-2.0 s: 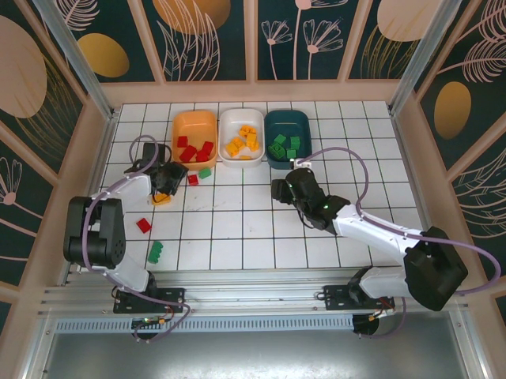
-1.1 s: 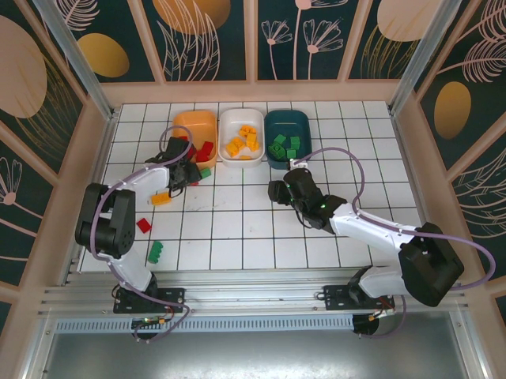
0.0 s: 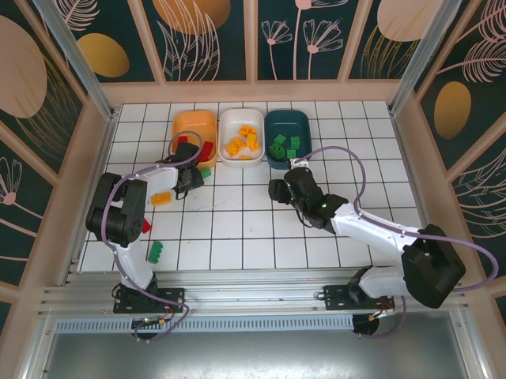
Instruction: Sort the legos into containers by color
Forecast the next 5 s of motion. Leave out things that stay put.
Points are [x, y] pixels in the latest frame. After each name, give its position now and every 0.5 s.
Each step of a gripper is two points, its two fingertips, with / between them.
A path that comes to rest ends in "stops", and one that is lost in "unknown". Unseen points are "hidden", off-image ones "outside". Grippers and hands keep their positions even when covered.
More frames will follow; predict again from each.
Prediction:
small red lego brick: hidden [194, 180] hidden hidden hidden [207, 145] stops
small green lego brick: [205, 173] [206, 171] [206, 171] [206, 171] [206, 171] [206, 171] hidden hidden hidden hidden [283, 156]
robot's left gripper: [186, 185]/[195, 181] [182, 180]/[194, 176] [183, 177]/[190, 174] [191, 142]/[199, 139] [182, 146]/[204, 138] [192, 177]/[212, 170] [196, 177]/[212, 172] [199, 173]/[209, 170] [225, 166]/[235, 164] [285, 144]/[295, 144] [274, 145]/[294, 146]
robot's right gripper: [274, 183]/[291, 184] [275, 183]/[292, 183] [275, 183]/[292, 183] [274, 183]/[291, 183] [277, 180]/[294, 180] [275, 182]/[293, 182] [274, 183]/[292, 182] [274, 183]/[292, 182] [281, 178]/[298, 179] [311, 174]/[327, 180] [307, 175]/[324, 180]

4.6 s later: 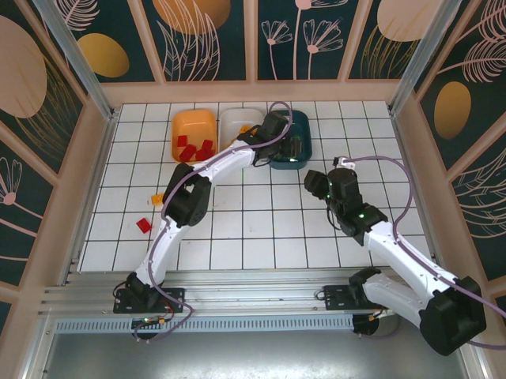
long green lego brick: hidden [155, 252] [155, 252] [155, 252] [155, 252] [165, 243] [203, 192] hidden hidden [290, 157] hidden
robot's left gripper: [284, 147]/[296, 147] [260, 148]/[282, 148] [142, 184]/[156, 167] [129, 191]/[141, 172] [132, 189]/[144, 170] [132, 189]/[144, 170] [131, 197]/[143, 178] [135, 220]/[146, 202] [133, 226]/[145, 208] [136, 234]/[147, 218] [138, 233]/[146, 222]
robot's right gripper: [312, 174]/[328, 179] [293, 181]/[310, 183] [181, 231]/[199, 214] [147, 260]/[159, 234] [153, 259]/[162, 240] [160, 251]/[169, 235] [192, 202]/[205, 191] [266, 145]/[282, 143] [276, 142]/[299, 142] [279, 136]/[303, 137] [279, 149]/[302, 149]

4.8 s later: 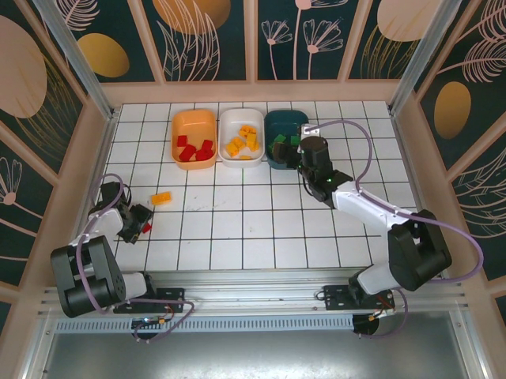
red lego brick: [143, 225] [143, 228] [155, 190] [177, 150] [185, 150] [184, 153] [183, 155] [183, 155] [183, 155] [183, 155] hidden
robot's left gripper: [138, 233]/[148, 218] [139, 231]/[144, 224] [147, 202]/[152, 195] [175, 147]/[180, 141] [184, 145]/[194, 134] [153, 173]/[173, 155] [149, 200]/[170, 186] [155, 202]/[172, 191] [158, 195]/[172, 186] [197, 152]/[212, 145] [226, 137]/[246, 130]
robot's right gripper: [280, 145]/[304, 145] [279, 149]/[302, 149] [275, 150]/[298, 150] [274, 153]/[296, 154] [272, 162]/[295, 162] [262, 167]/[287, 164] [261, 168]/[285, 165] [259, 169]/[284, 166] [259, 169]/[284, 166] [270, 166]/[294, 165] [280, 167]/[306, 167]

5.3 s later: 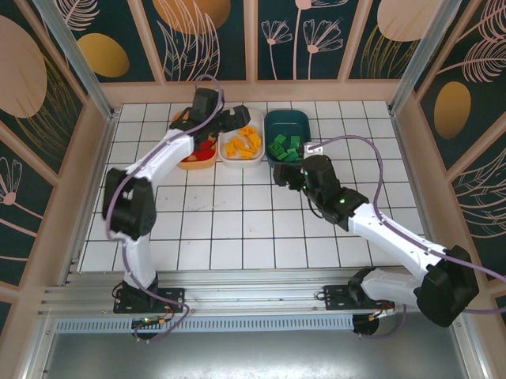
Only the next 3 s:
robot's left gripper: [221, 123]/[245, 116] [226, 155]/[252, 155] [233, 159]/[256, 170] [185, 161]/[215, 168] [117, 196]/[145, 183] [126, 179]/[154, 170] [128, 178]/[155, 169]
robot's right gripper: [280, 166]/[307, 166] [255, 170]/[281, 164] [300, 149]/[328, 149] [342, 168]/[371, 173] [346, 174]/[373, 179] [339, 170]/[365, 173] [339, 170]/[365, 172]

